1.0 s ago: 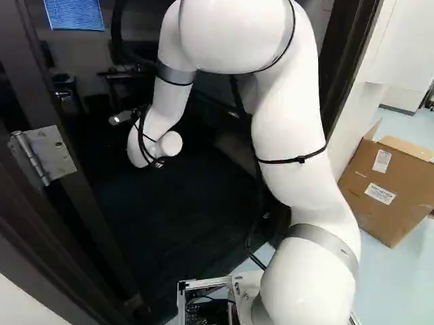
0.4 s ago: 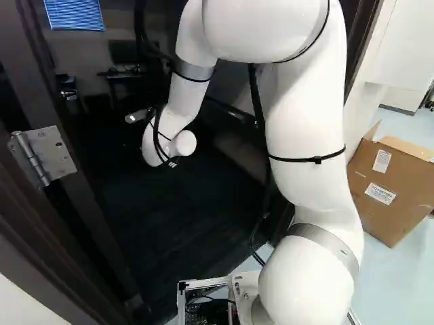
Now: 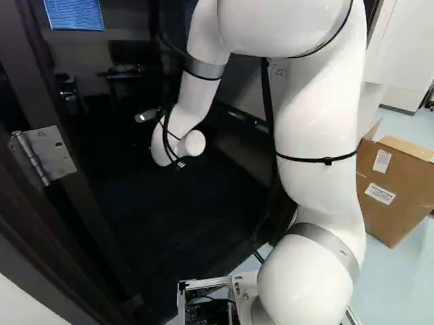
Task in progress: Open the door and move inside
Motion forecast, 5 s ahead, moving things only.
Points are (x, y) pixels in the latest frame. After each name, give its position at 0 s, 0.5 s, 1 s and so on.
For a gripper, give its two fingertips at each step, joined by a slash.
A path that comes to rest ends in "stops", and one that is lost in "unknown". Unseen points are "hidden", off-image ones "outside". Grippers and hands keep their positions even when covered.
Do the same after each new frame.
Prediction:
robot's right gripper: (134, 145)/(160, 133) (142, 145)/(168, 134) (150, 143)/(176, 133) (168, 140)/(194, 132) (194, 140)/(221, 135) (214, 144)/(242, 141) (223, 147)/(252, 145) stops

